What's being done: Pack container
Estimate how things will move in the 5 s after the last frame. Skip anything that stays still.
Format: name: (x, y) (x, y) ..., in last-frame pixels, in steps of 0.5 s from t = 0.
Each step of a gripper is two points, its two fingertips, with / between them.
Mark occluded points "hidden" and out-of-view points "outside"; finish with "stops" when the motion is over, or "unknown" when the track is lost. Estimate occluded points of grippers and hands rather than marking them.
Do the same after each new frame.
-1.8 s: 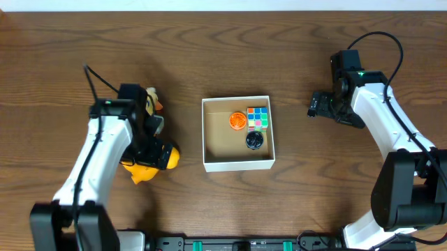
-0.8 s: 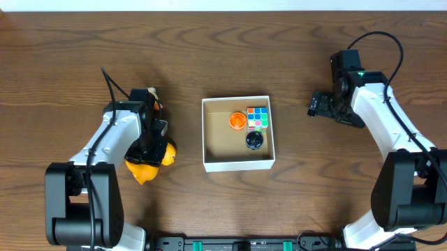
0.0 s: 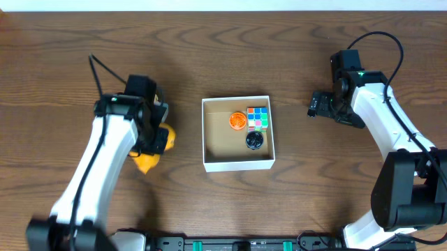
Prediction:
orange rubber animal toy: (152, 147) (196, 134) (231, 147) stops
plush duck with blue scarf: (143, 113) hidden (143, 113) (143, 113) (143, 113) (143, 113) (143, 113) (145, 113) (148, 111) (195, 96) (220, 106)
robot's left gripper: (153, 145)/(154, 145) (219, 121)/(220, 122) (228, 146)/(229, 147) (222, 144)/(232, 154) (223, 115)/(235, 126) (118, 77)/(153, 82) (128, 101)/(158, 106) (138, 119)/(161, 124) (143, 114)/(152, 116) (198, 87)/(205, 93) (225, 113)/(230, 119)

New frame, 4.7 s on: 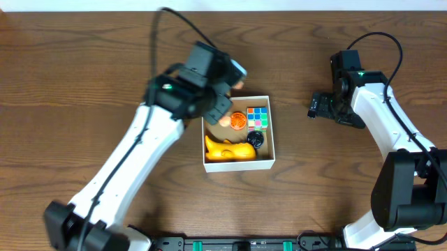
orange rubber animal toy: (230, 150) (228, 149) (227, 147) (225, 146) (223, 146) (223, 146) (223, 144) stops
plush duck with blue scarf: (220, 101) (220, 108) (219, 115) (218, 121) (218, 121) (218, 121) (218, 120) (218, 120) (217, 117) stops
white cardboard box: (238, 133) (236, 132) (235, 131) (233, 130) (231, 129) (231, 129) (230, 128) stops
multicolored puzzle cube: (257, 119) (255, 117) (253, 116) (251, 114) (250, 114) stops
black round disc: (255, 139) (253, 138) (252, 136) (250, 135) (249, 134) stops
orange round disc: (237, 121) (236, 120) (234, 119) (232, 118) (231, 116) stops
robot's left gripper: (216, 97)/(223, 104) (225, 118)/(229, 124) (219, 121)/(223, 128) (207, 110)/(219, 130) (208, 97)/(225, 126) (208, 94)/(226, 123) (208, 107)/(224, 134) (207, 106)/(224, 133) (215, 119)/(216, 120) (209, 106)/(210, 108) (212, 109)/(213, 110)

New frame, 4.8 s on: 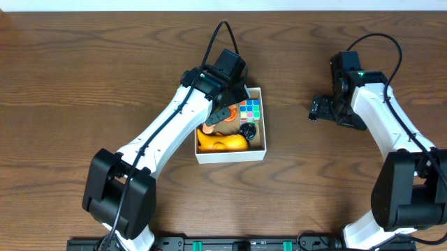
plush duck with blue scarf: (214, 112) (220, 121) (220, 121) (219, 119) stops
robot's left gripper: (209, 105)/(210, 107) (216, 117)/(217, 118) (212, 114)/(212, 116) (214, 111)/(215, 121) (212, 97)/(215, 129) (186, 73)/(210, 103) (108, 69)/(147, 79) (86, 91)/(131, 94) (96, 157)/(138, 159) (98, 161)/(139, 163) (98, 161)/(139, 163)
robot's right gripper: (317, 117)/(351, 124) (317, 117)/(351, 125) (318, 118)/(351, 125) (318, 119)/(351, 126) (318, 119)/(352, 126) (318, 109)/(352, 115) (320, 63)/(356, 65) (342, 75)/(383, 81) (350, 133)/(389, 147) (351, 134)/(390, 149) (351, 141)/(389, 155)

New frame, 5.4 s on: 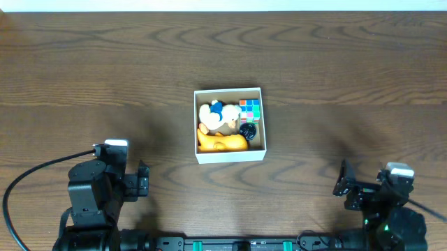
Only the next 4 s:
robot's left gripper: (98, 161)/(139, 163) (98, 161)/(139, 163) (98, 161)/(139, 163) (98, 161)/(139, 163) (104, 166)/(146, 168) (115, 141)/(154, 143) stops
robot's right gripper: (344, 160)/(385, 166) (331, 137)/(369, 140) (322, 140)/(359, 138) stops

